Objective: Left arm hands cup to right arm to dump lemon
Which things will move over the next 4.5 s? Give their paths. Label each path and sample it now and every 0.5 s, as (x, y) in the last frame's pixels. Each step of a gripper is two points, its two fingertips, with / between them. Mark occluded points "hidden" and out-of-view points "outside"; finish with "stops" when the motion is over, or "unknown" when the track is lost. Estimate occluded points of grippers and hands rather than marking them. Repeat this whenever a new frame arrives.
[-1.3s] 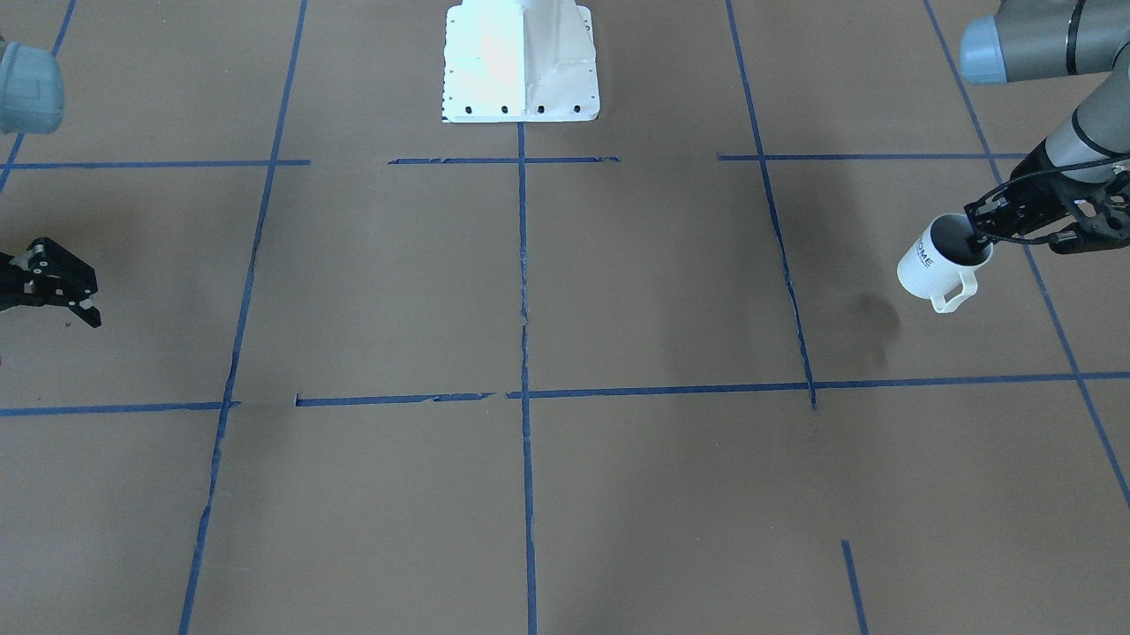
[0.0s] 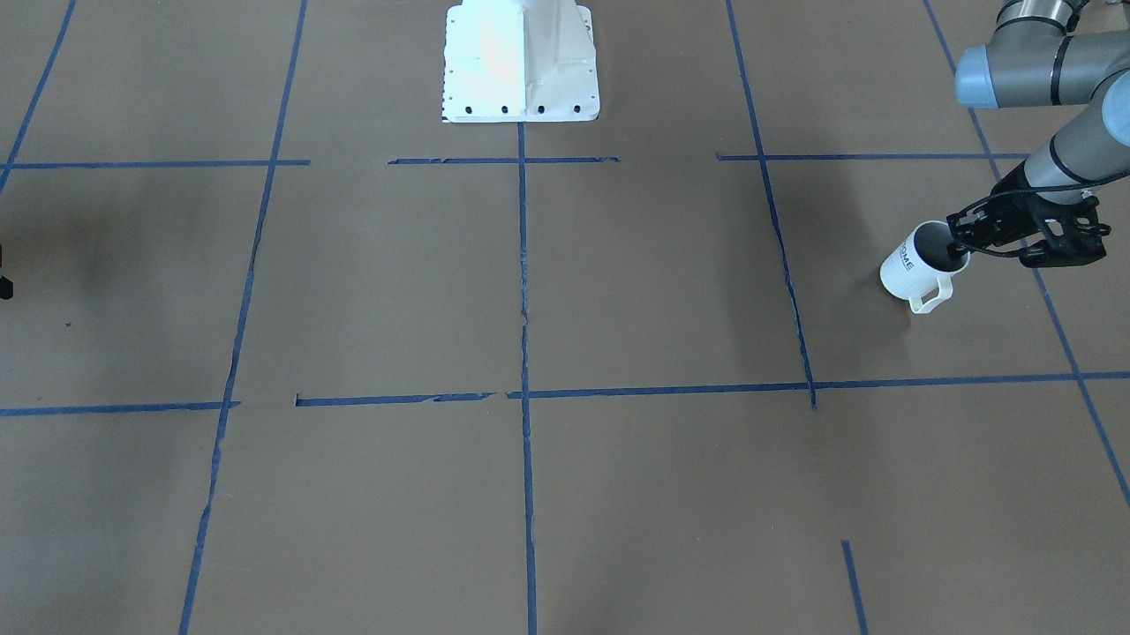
robot's left gripper: (946, 259)/(944, 259) (952, 258)/(936, 259) (991, 251)/(935, 249) outside/(1073, 216) outside outside outside/(1128, 149) outside/(1125, 145) stops
robot's right gripper: (10, 295)/outside (6, 293)/outside outside outside outside outside outside outside stops

